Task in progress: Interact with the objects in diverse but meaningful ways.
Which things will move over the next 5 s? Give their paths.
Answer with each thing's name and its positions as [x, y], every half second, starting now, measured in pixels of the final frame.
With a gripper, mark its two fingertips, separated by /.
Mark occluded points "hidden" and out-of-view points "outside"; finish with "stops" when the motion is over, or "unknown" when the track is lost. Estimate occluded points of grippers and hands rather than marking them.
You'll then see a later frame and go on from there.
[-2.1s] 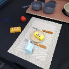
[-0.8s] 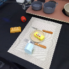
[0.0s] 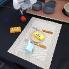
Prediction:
red toy tomato: [23, 19] [23, 19] [23, 19] [24, 19] [25, 18] [28, 13] [31, 4] [34, 0] [35, 0] [36, 1] [37, 2]
gripper: [22, 13]/[30, 10] [21, 17]/[29, 15] [21, 19]/[28, 17] [21, 21]/[28, 19] [22, 20]/[27, 19] [26, 14]/[31, 13] [29, 4]/[34, 3] [32, 0]/outside [33, 1]/outside [34, 2]/[38, 1] [35, 4]/[39, 2]

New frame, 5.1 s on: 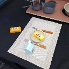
red toy tomato: [37, 2] [37, 4] [36, 4] [36, 4] [36, 4] [36, 4] stops
gripper: [35, 4]/[39, 2] [34, 0]/outside outside [31, 1]/outside [26, 8]/[36, 6] [20, 20]/[30, 17] [19, 25]/[25, 19] [18, 28]/[21, 21] [15, 31]/[17, 24] [13, 31]/[14, 25] [13, 33]/[15, 26]

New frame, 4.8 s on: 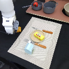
toy bread loaf: [16, 30] [16, 30] [18, 26] [22, 22] [26, 19] [31, 16] [35, 15] [39, 17] [42, 20] [43, 23] [43, 23]
gripper: [13, 32]/[14, 26] [13, 33]/[15, 26] [14, 31]/[15, 27] [18, 26]/[18, 22] [25, 19]/[25, 15] [31, 15]/[30, 12] [34, 16]/[34, 13] [37, 18]/[38, 15] [40, 22]/[41, 18] [41, 24]/[42, 21] [44, 20]/[46, 15]

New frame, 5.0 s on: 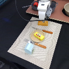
yellow toy candy bar: [39, 36] [39, 36] [39, 36] [39, 36] [39, 36] [39, 36] [39, 36] [39, 36] [40, 37] [37, 35] [32, 33]
gripper: [44, 20]/[46, 15] [44, 22]/[49, 16] [39, 29]/[45, 23] [35, 32]/[43, 27] [34, 34]/[42, 29] [34, 36]/[42, 31] [35, 36]/[43, 31] [36, 36]/[40, 33] [37, 36]/[40, 34] [34, 33]/[38, 32] [29, 31]/[33, 30]

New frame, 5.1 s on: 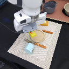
yellow toy candy bar: [31, 32] [26, 32] [21, 31] [16, 31] [11, 34] [11, 33] [13, 32] [14, 33] stops
gripper: [28, 31]/[32, 29] [23, 29]/[27, 27] [19, 27]/[23, 26] [14, 30]/[18, 29] [8, 33]/[12, 32] [8, 32]/[12, 31] [10, 31]/[14, 30] [12, 31]/[15, 30] [9, 29]/[18, 26] [14, 26]/[24, 22] [19, 27]/[29, 23]

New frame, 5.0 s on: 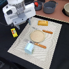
gripper: [19, 27]/[29, 23] [22, 29]/[31, 24] [22, 30]/[32, 26] [22, 33]/[30, 26] [23, 34]/[30, 27] [24, 34]/[31, 27] [23, 35]/[30, 27] [23, 35]/[30, 28] [23, 38]/[28, 30] [23, 42]/[28, 33] [24, 43]/[29, 34]

